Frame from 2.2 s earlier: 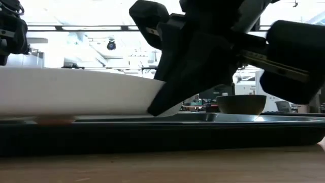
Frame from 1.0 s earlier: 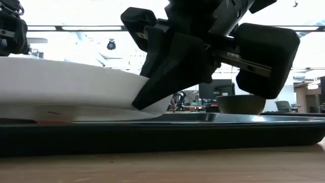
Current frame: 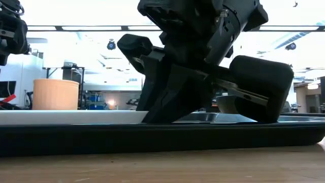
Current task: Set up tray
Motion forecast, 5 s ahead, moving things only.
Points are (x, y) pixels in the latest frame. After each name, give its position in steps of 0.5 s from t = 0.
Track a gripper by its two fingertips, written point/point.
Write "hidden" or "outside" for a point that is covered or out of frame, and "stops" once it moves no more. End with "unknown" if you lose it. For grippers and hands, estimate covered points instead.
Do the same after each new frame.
robot's right gripper: (137, 137)/(135, 135) (144, 139)/(129, 128) (160, 122)/(141, 111) (170, 108)/(154, 101) (172, 103)/(161, 99) (164, 97)/(157, 94) (159, 106)/(156, 103) (159, 95)/(158, 94) (165, 96)/(166, 95) (169, 98)/(171, 97) (172, 101)/(173, 101)

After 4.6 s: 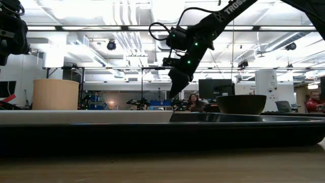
robot's right gripper: (170, 99)/(172, 98) (172, 103)/(174, 102) (173, 109)/(175, 108) (173, 111)/(175, 111) (174, 112)/(176, 111) (174, 111)/(176, 111) (177, 108)/(178, 108) (182, 104)/(183, 104) (196, 99)/(197, 99) (223, 90)/(222, 90) (234, 92)/(232, 91)

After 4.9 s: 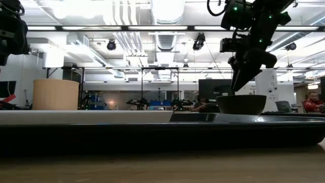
dark green bowl: (241, 106) (241, 106) (241, 106) (241, 106) (241, 106) (240, 106) (237, 105) (232, 101) (229, 86) (210, 64) (206, 56)
robot's right gripper: (234, 92)/(232, 91) (234, 93)/(233, 91) (239, 99)/(238, 97) (242, 111)/(241, 110) (236, 111)/(235, 110) (236, 110)/(236, 110) (236, 110)/(236, 110) (229, 104)/(229, 104) (225, 89)/(225, 89) (209, 66)/(209, 66) (210, 57)/(210, 57)

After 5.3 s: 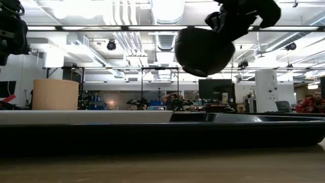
dark green bowl: (204, 51) (178, 58) (178, 56) (176, 55) (160, 54) (155, 47) (128, 52) (107, 62) (97, 67) (88, 73) (84, 77)
robot's right gripper: (207, 54)/(207, 54) (186, 64)/(186, 64) (190, 62)/(190, 62) (194, 64)/(193, 64) (178, 65)/(177, 65) (176, 63)/(176, 63) (155, 58)/(154, 58) (123, 79)/(123, 79) (115, 76)/(115, 76) (111, 92)/(111, 92) (110, 92)/(110, 92)

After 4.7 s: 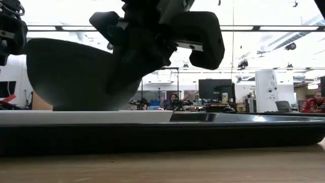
dark green bowl: (84, 76) (84, 78) (84, 80) (79, 86) (77, 87) stops
robot's right gripper: (110, 92)/(110, 92) (110, 92)/(109, 92) (110, 93)/(109, 92) (111, 93)/(105, 90) (109, 92)/(98, 86) (116, 66)/(103, 62) (127, 61)/(113, 58) (150, 70)/(136, 69) (165, 69)/(151, 70) (201, 66)/(188, 67) (235, 39)/(223, 43)

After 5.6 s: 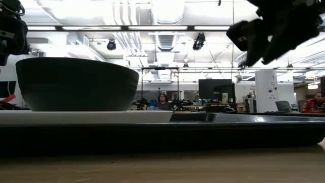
white napkin: hidden hidden hidden hidden hidden hidden hidden hidden hidden (323, 91) (318, 87)
robot's right gripper: (262, 66)/(250, 68) (292, 78)/(275, 81) outside/(314, 97) outside outside outside outside outside outside outside outside

